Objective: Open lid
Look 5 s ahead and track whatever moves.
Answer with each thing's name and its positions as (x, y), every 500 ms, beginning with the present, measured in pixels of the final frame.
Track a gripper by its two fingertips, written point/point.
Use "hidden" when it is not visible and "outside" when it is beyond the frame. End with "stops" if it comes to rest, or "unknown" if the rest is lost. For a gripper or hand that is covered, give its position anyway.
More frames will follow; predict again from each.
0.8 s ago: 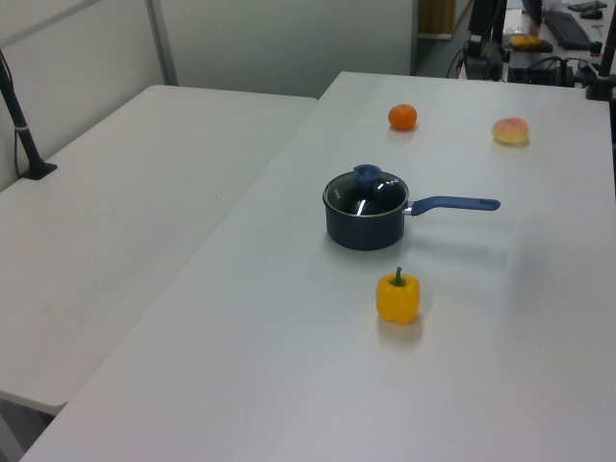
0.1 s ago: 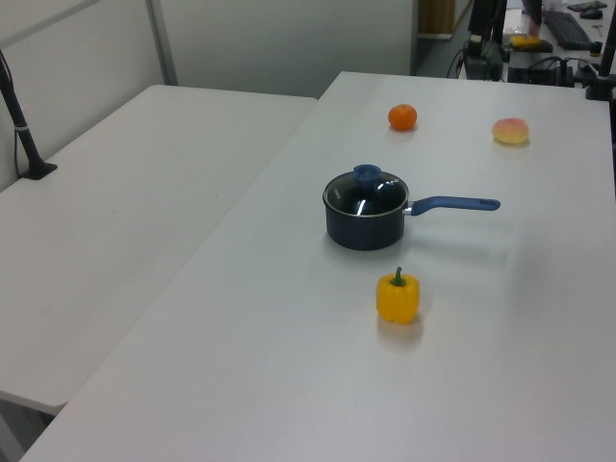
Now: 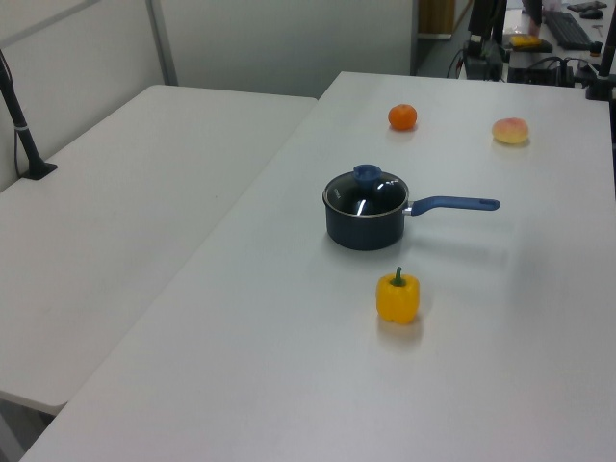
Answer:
glass lid with blue knob: (366, 192) (366, 192) (366, 192) (366, 192) (366, 192) (366, 192) (366, 192) (365, 193) (367, 185) (388, 150) (445, 113)
gripper: (482, 40)/(472, 55) (484, 47)/(475, 63) (464, 74)/(455, 91) (425, 95)/(412, 112) (393, 124)/(374, 140) (374, 148)/(354, 165) (369, 162)/(351, 182) (365, 171)/(352, 185) (363, 166)/(351, 180) (385, 127)/(374, 141) (439, 84)/(432, 99)

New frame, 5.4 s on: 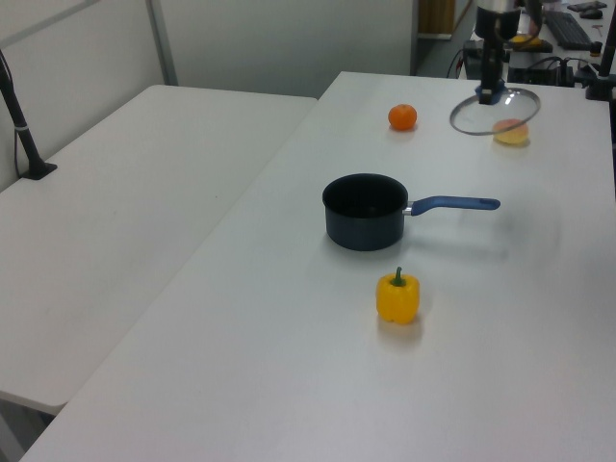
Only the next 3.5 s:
glass lid with blue knob: (495, 110) (524, 146) (511, 183) (502, 203) (504, 209) stops
gripper: (486, 89)/(484, 104) (513, 128)/(513, 142) (503, 164)/(500, 179) (496, 182)/(492, 198) (502, 187)/(498, 204) (509, 161)/(501, 183) (515, 87)/(504, 104) (492, 41)/(475, 51)

